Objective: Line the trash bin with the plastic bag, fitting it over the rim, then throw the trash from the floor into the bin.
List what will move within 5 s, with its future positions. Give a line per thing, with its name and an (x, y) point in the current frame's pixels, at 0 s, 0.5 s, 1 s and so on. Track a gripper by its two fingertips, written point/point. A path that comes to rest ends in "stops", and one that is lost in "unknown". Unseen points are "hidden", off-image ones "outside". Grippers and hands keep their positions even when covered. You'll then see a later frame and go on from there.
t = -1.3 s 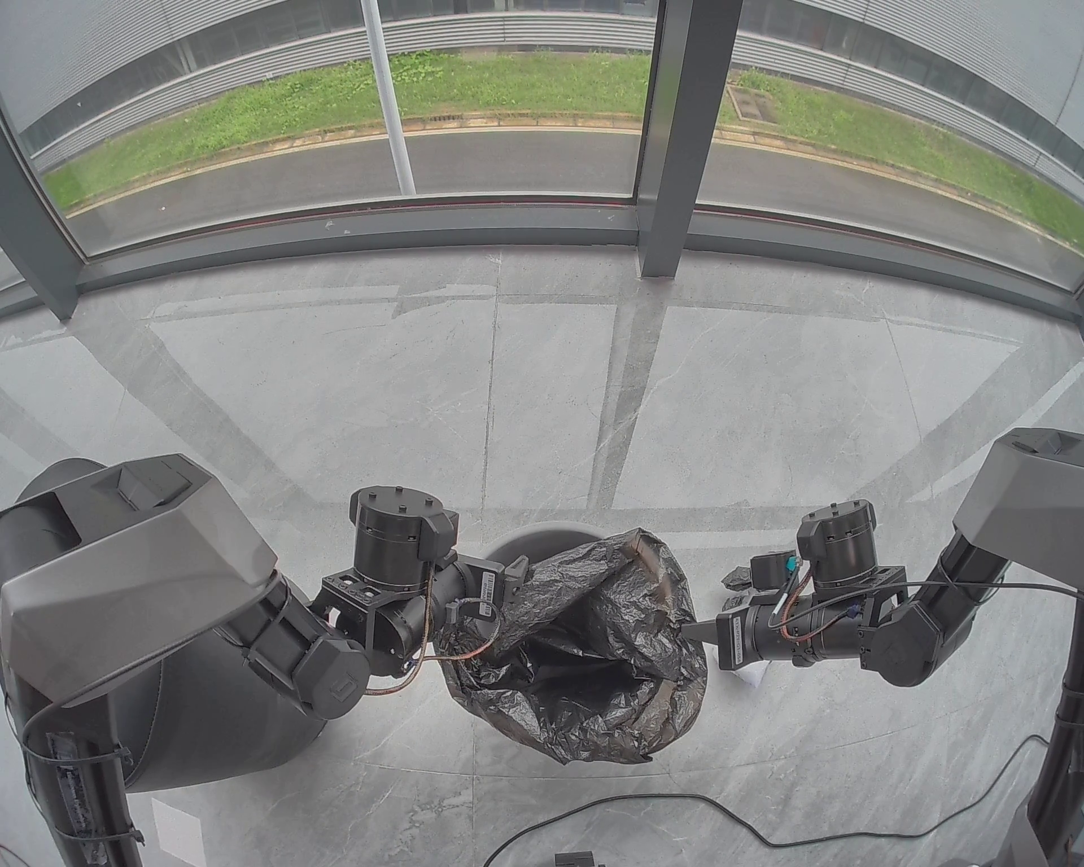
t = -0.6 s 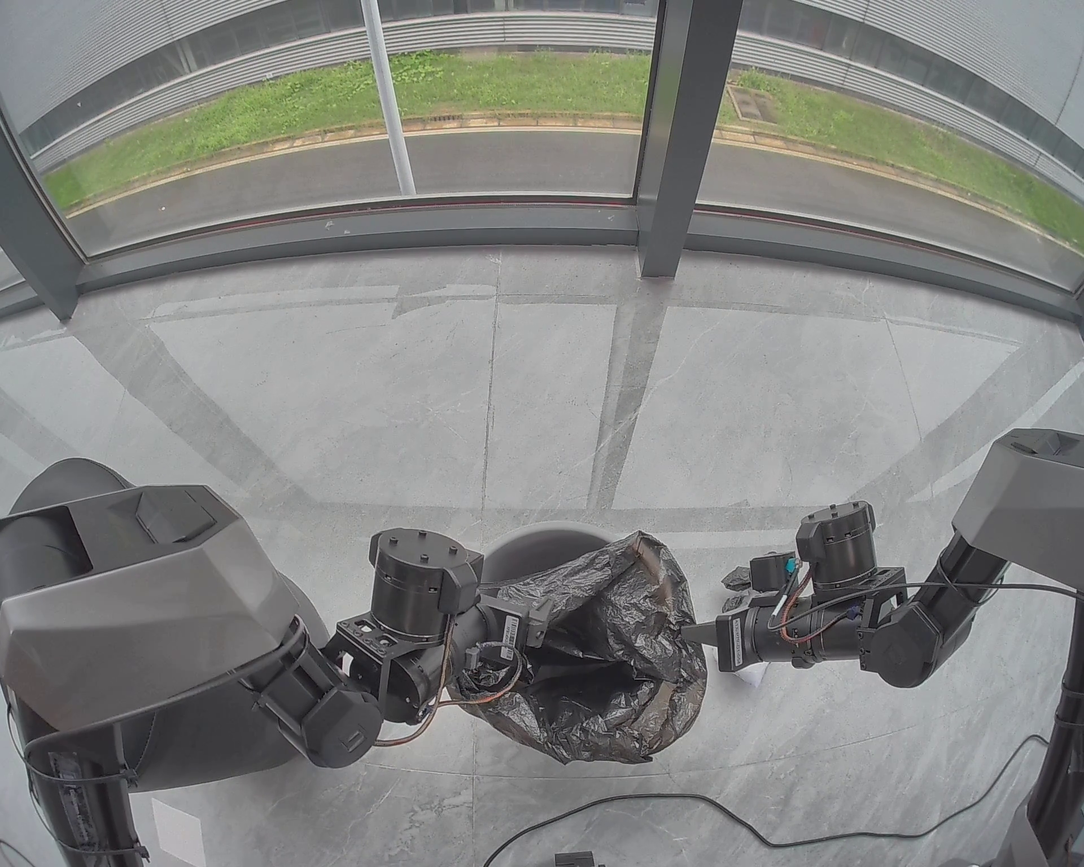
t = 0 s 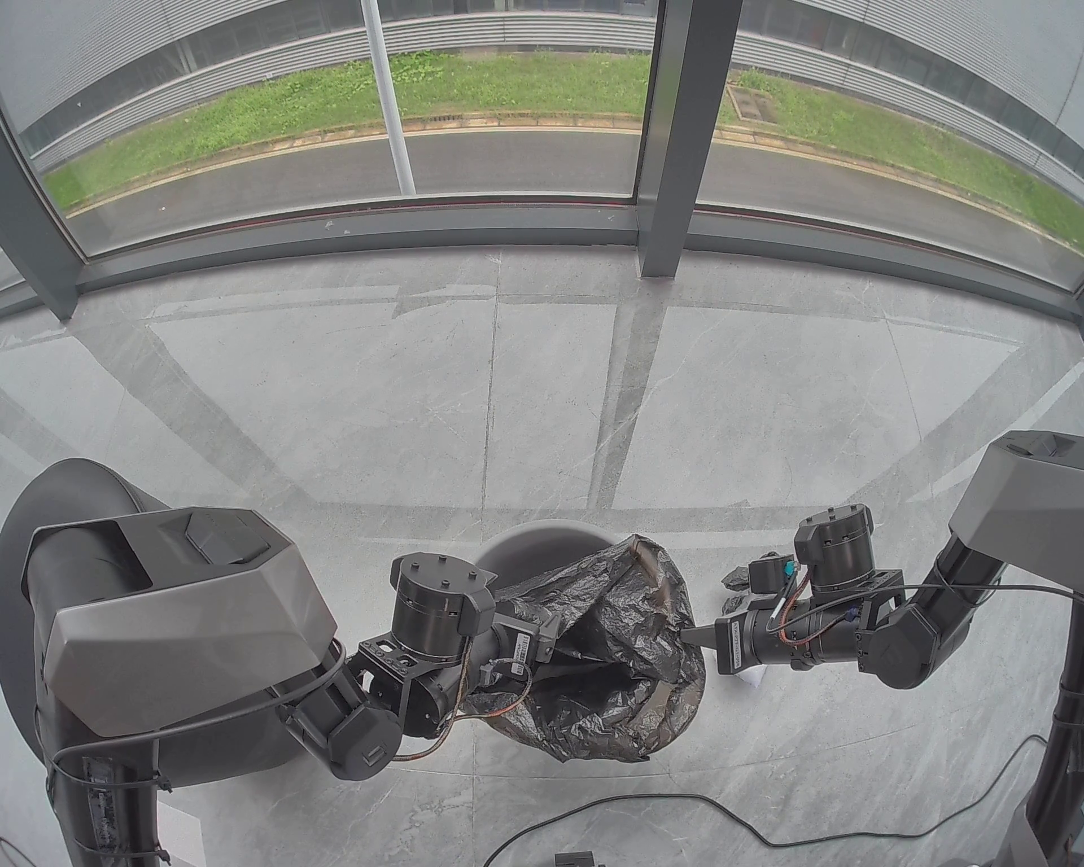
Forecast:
black plastic bag: (579, 650) (579, 650) (578, 650) (578, 650) (577, 650) (573, 645) (567, 637) (567, 634) (566, 622) stops
robot's left gripper: (469, 587)/(556, 615) (469, 573)/(558, 599) (488, 571)/(575, 599) (495, 572)/(579, 599) (537, 581)/(541, 583) (522, 549)/(527, 550) (488, 512)/(492, 513) (484, 522)/(488, 523) (484, 517)/(488, 518) (479, 518)/(482, 519) (476, 524)/(480, 525)
robot's right gripper: (685, 635)/(688, 634) (684, 636)/(687, 635) (684, 635)/(686, 634) (684, 636)/(687, 635) (684, 636)/(686, 635) (684, 632)/(687, 631) (682, 629)/(685, 628) (683, 616)/(685, 615) (666, 576)/(669, 575) (662, 579)/(665, 578) (633, 591)/(694, 574)

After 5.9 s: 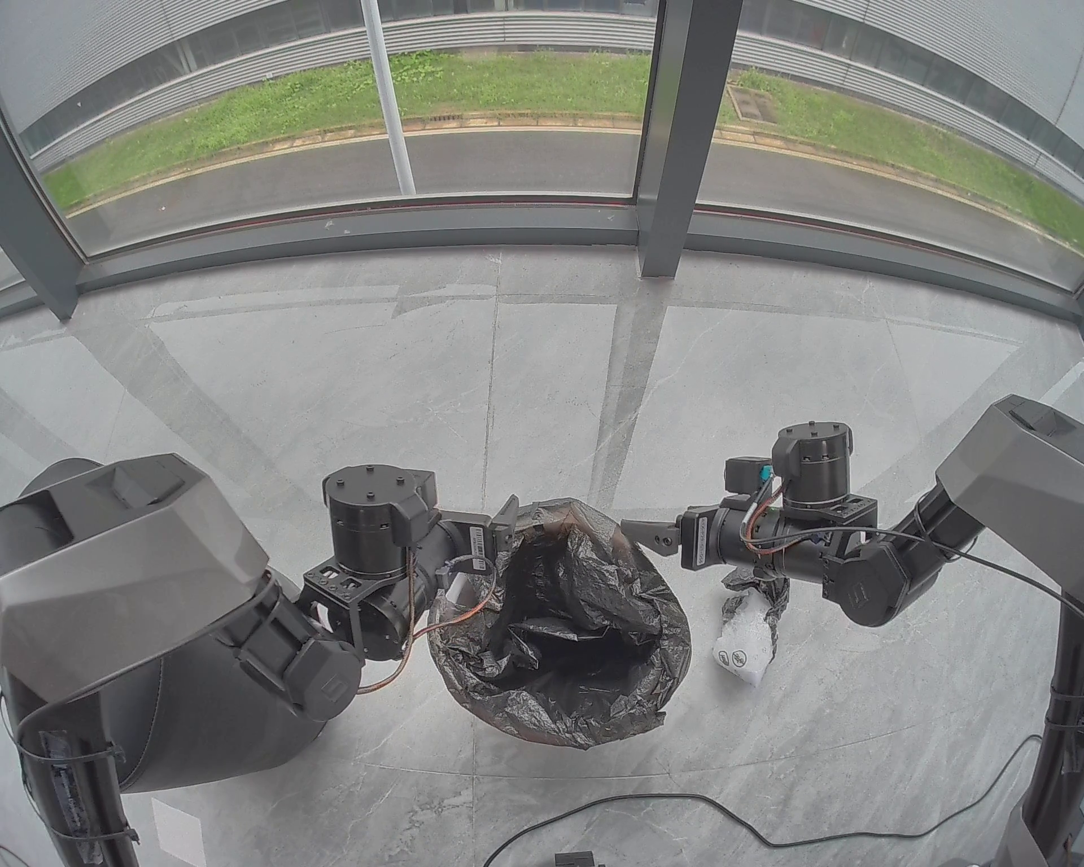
robot's left gripper: (421, 491)/(513, 499) (366, 531)/(460, 517) (349, 521)/(441, 502) (351, 525)/(443, 507) (353, 529)/(445, 511) (354, 529)/(446, 512) (356, 532)/(447, 514) stops
robot's right gripper: (625, 525)/(689, 511) (609, 520)/(673, 507) (606, 537)/(669, 524) (627, 548)/(689, 537) (630, 536)/(693, 525) (644, 547)/(706, 536) (646, 558)/(708, 547) (639, 575)/(700, 563) (640, 589)/(700, 576) (643, 587)/(705, 574) (667, 623)/(732, 603)

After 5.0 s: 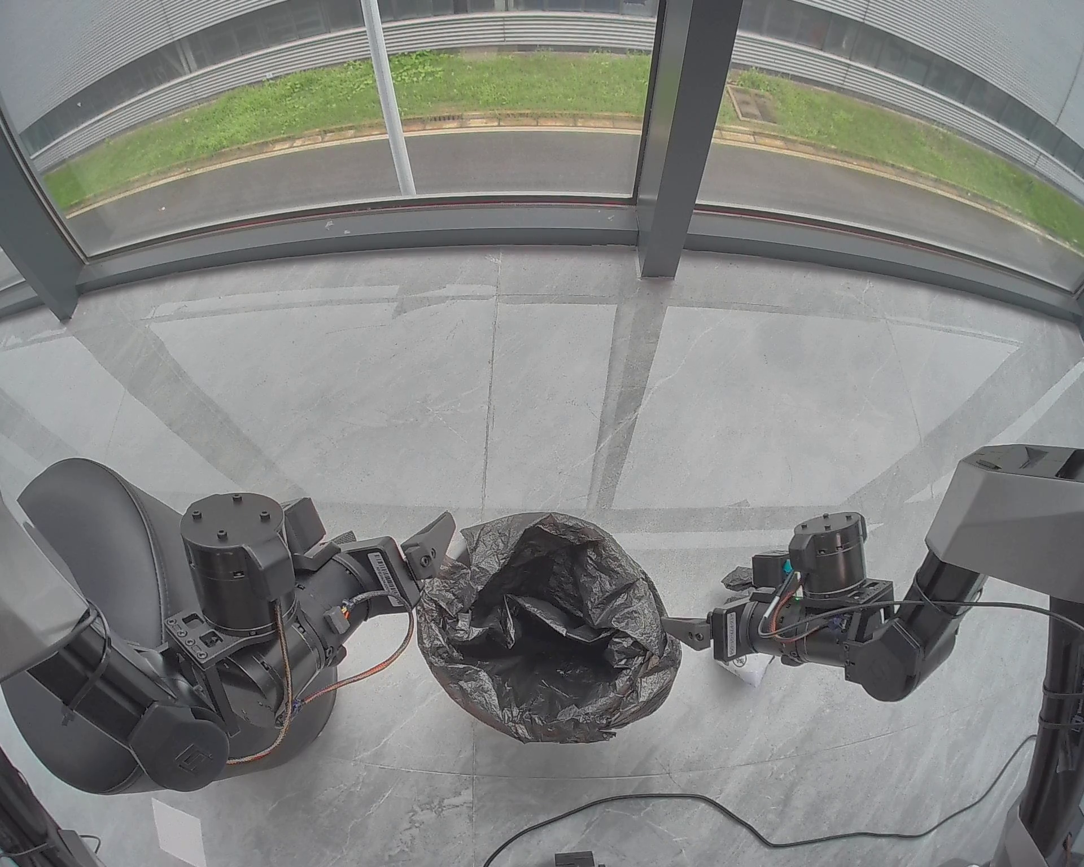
robot's left gripper: (359, 536)/(450, 520) (359, 536)/(451, 519) (360, 538)/(452, 520) (361, 539)/(452, 522) (361, 539)/(453, 521) (358, 532)/(449, 514) (361, 537)/(452, 519) (366, 546)/(458, 530) (375, 548)/(464, 532) (379, 558)/(468, 544) (378, 557)/(467, 543)
robot's right gripper: (667, 623)/(732, 603) (675, 654)/(741, 630) (660, 655)/(725, 633) (657, 654)/(721, 633) (673, 637)/(738, 616) (753, 583)/(816, 583) (762, 564)/(821, 568) (747, 537)/(806, 541) (720, 565)/(779, 563) (718, 580)/(776, 576) (744, 584)/(755, 583)

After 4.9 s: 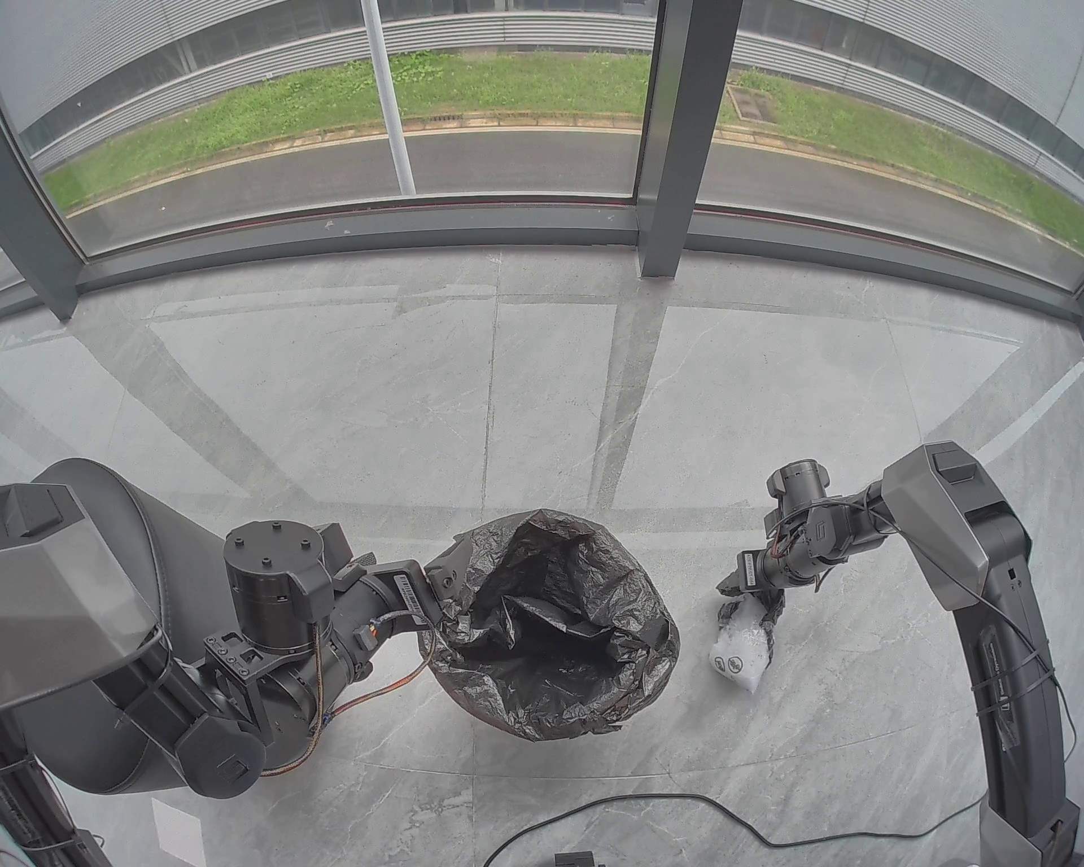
crumpled white and black plastic trash: (745, 628) (744, 627) (750, 549) (670, 551) (591, 553) (527, 565) (530, 612) (534, 627) (537, 635) (542, 641) (545, 645)
robot's right gripper: (733, 584)/(766, 582) (748, 578)/(751, 578) (753, 495)/(757, 495) (679, 372)/(684, 372) (561, 395)/(568, 396) (516, 489)/(522, 489) (492, 556)/(542, 552) (467, 567)/(561, 560) (450, 579)/(537, 573) (483, 609)/(560, 604) (487, 612)/(562, 608)

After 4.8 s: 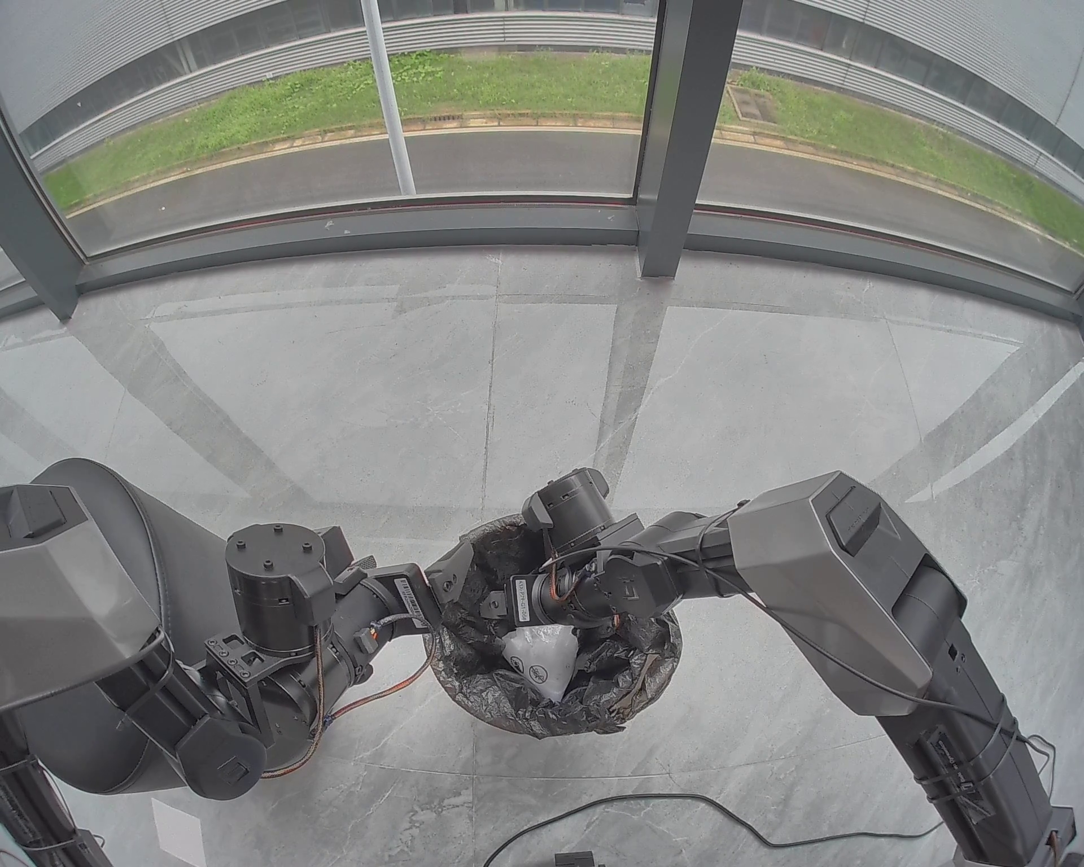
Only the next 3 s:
robot's left gripper: (379, 561)/(468, 546) (379, 561)/(468, 546) (379, 559)/(468, 545) (377, 552)/(468, 539) (347, 522)/(446, 522) (211, 505)/(319, 528) (77, 595)/(170, 639)
robot's right gripper: (488, 611)/(564, 607) (496, 632)/(570, 627) (484, 579)/(566, 581) (526, 584)/(626, 577) (689, 500)/(796, 503) (1005, 448)/(1079, 453) outside

